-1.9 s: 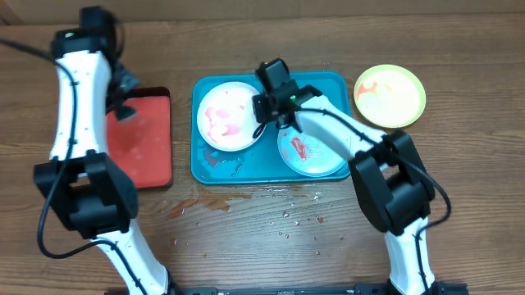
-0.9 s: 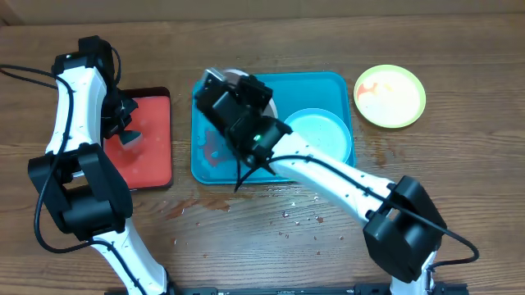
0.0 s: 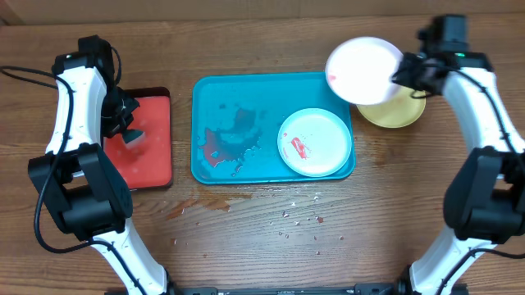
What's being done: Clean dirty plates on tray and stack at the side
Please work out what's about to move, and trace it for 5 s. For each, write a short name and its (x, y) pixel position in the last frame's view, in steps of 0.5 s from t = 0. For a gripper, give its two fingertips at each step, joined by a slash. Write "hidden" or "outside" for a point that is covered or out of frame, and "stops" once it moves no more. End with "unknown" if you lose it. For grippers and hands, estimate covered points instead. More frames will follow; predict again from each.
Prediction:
white plate: (364, 70) (374, 80) (384, 89) (390, 95) stops
light blue plate: (314, 143) (314, 143) (314, 143) (314, 143) (310, 143) (307, 143) (277, 133) (255, 127) stops
dark green and pink sponge: (131, 134) (132, 134) (132, 133) (132, 133) (132, 133) (138, 130) (175, 118) (219, 114) (252, 120) (251, 122) (250, 125)
robot's left gripper: (120, 129)/(120, 129) (121, 128)/(122, 128) (121, 128)/(122, 128) (122, 128)/(122, 128) (122, 127)/(122, 127) (128, 124)/(128, 124) (158, 109)/(158, 109) (230, 102)/(230, 102) (254, 113)/(255, 112) stops
robot's right gripper: (407, 78)/(407, 78) (420, 96)/(431, 102) (344, 101)/(356, 101) (335, 124)/(349, 120) (341, 141)/(350, 139) (339, 146)/(347, 146) (323, 135)/(323, 135) (290, 132)/(290, 132) (293, 130)/(297, 130) stops

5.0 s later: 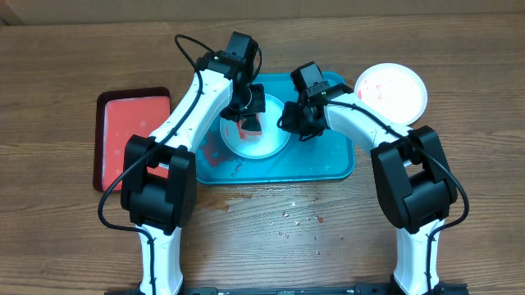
light blue plate: (255, 125) (255, 125) (255, 125) (255, 125) (255, 125) (255, 125) (251, 124) (251, 124) (251, 124) (256, 118) (260, 92)
dark green and pink sponge: (250, 125) (256, 130) (256, 129) (234, 129) (250, 128) (244, 126) (204, 103) (143, 120) (134, 142) (130, 138) (130, 138)
robot's left gripper: (251, 114)/(252, 114) (256, 119)/(256, 119) (250, 120)/(251, 120) (222, 120)/(223, 120) (257, 112)/(258, 112) (236, 117)/(237, 117) (200, 88)/(200, 88) (136, 110)/(136, 110) (117, 140)/(146, 120) (95, 105)/(130, 79) (94, 103)/(129, 78)
robot's right gripper: (296, 129)/(297, 129) (296, 129)/(296, 129) (296, 129)/(296, 129) (296, 129)/(296, 129) (295, 129)/(296, 129) (296, 129)/(296, 129) (293, 130)/(293, 130) (293, 130)/(293, 130) (292, 129)/(295, 129) (297, 131)/(297, 131) (296, 83)/(296, 83)

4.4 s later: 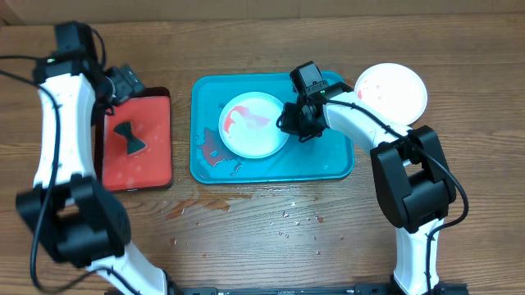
light blue plate: (253, 125) (264, 93) (245, 90) (226, 87) (220, 86) (226, 93) (291, 88) (371, 80) (389, 89) (390, 94) (390, 95)
robot's left gripper: (101, 112)/(134, 88) (94, 103)/(129, 78) stops
robot's right gripper: (295, 132)/(295, 132) (305, 89)/(305, 89) (256, 79)/(256, 79) (254, 79)/(254, 79) (250, 75)/(250, 75) (253, 88)/(253, 88) (382, 59)/(382, 59) (422, 95)/(422, 95) (428, 105)/(436, 112) (401, 107)/(413, 116) (352, 82)/(372, 90)

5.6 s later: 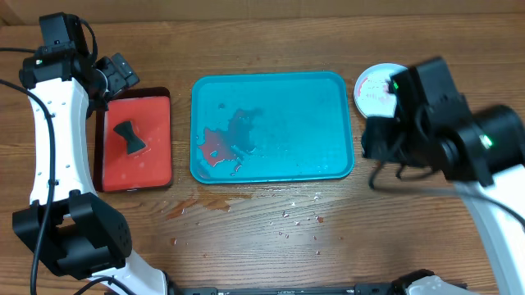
robot's left gripper: (94, 104)/(129, 78) (94, 104)/(129, 78) (94, 104)/(129, 78) (94, 104)/(129, 78) (95, 104)/(130, 78) (95, 103)/(130, 78) (95, 103)/(130, 78) (95, 103)/(130, 78) (95, 104)/(130, 79) (111, 105)/(147, 84) (144, 124)/(186, 127)
robot's right gripper: (365, 145)/(395, 147) (361, 169)/(415, 171) (359, 169)/(414, 171) (403, 128)/(459, 141) (395, 158)/(442, 158) (381, 163)/(425, 156) (377, 168)/(420, 162) stops

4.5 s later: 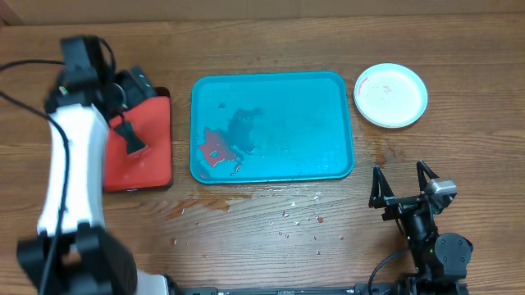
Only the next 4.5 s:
robot's left gripper: (111, 105)/(147, 84) (144, 124)/(186, 127) (149, 158)/(192, 163) (142, 176)/(185, 176) (131, 177)/(176, 172) (136, 176)/(180, 173) stops

